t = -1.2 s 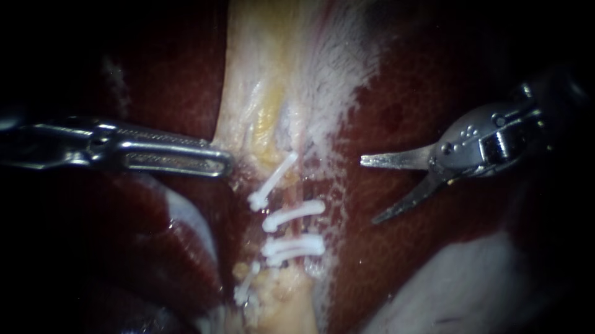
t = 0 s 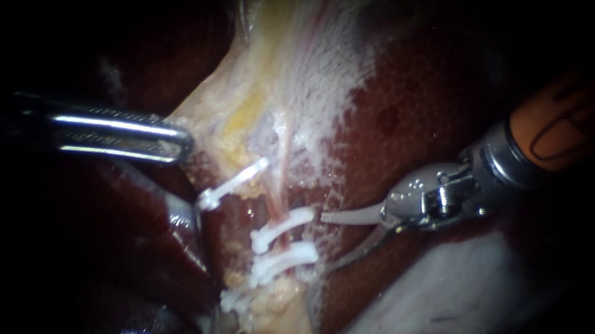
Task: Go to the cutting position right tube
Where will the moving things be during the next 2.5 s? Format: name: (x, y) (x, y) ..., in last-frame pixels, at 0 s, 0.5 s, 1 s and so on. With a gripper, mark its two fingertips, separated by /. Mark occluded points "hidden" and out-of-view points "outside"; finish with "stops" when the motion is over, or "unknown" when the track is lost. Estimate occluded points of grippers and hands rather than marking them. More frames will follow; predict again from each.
right gripper: (322, 217)/(317, 271) (303, 223)/(301, 268) (284, 229)/(286, 259) (274, 232)/(274, 256) (266, 235)/(262, 255) (264, 237)/(260, 254)

